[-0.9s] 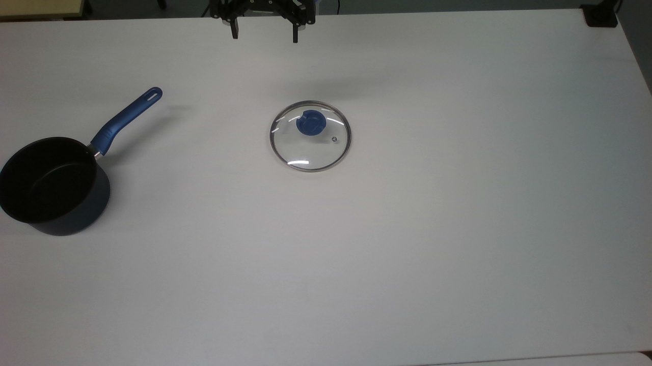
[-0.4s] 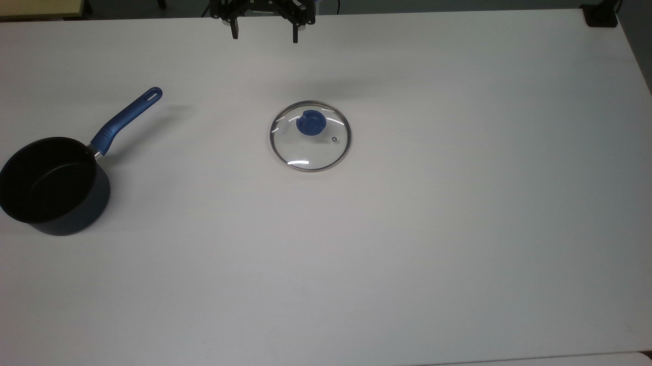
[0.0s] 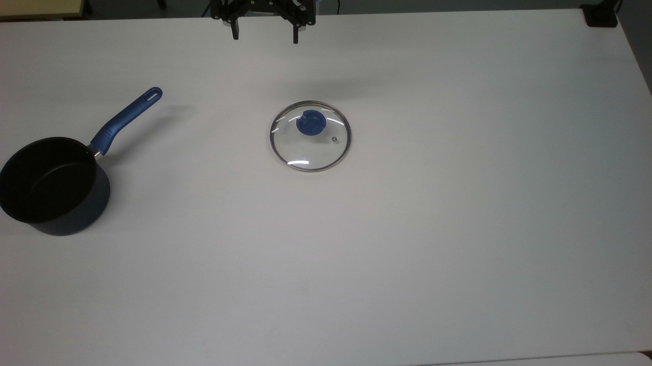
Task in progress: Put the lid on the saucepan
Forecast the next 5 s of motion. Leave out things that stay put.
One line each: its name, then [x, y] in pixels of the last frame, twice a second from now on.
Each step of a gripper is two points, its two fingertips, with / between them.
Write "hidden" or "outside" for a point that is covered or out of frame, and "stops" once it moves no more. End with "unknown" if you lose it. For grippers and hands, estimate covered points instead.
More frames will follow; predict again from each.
glass lid with blue knob: [311, 135] [311, 135] [311, 135] [312, 137] [313, 137] [313, 137] [313, 137] [312, 137] [300, 137] [233, 143] [128, 152]
robot gripper: [236, 39]/[296, 43] [262, 57]/[316, 69] [288, 103]/[328, 128] [297, 120]/[330, 149] [296, 111]/[331, 139] [295, 107]/[330, 133] [297, 112]/[329, 139] [299, 120]/[325, 141] [284, 121]/[313, 138] [214, 124]/[246, 138] [103, 133]/[143, 141]

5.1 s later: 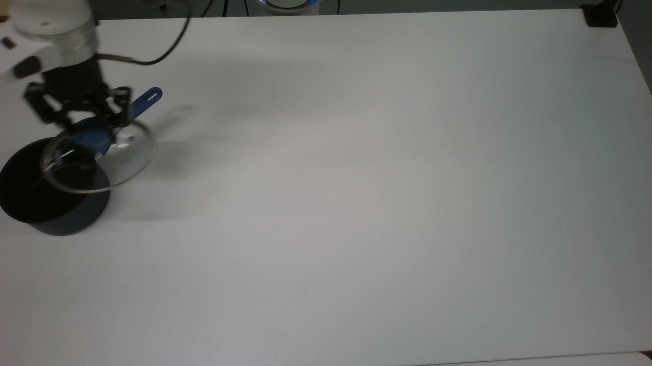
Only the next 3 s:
glass lid with blue knob: [98, 155] [48, 164] [39, 167] [42, 170] [47, 175] stops
robot gripper: [71, 135]/[113, 142] [20, 152]/[63, 149] [11, 154]/[55, 152] [14, 155]/[57, 159] [2, 160]/[70, 162] [73, 144]/[136, 156] [187, 88]/[247, 102]

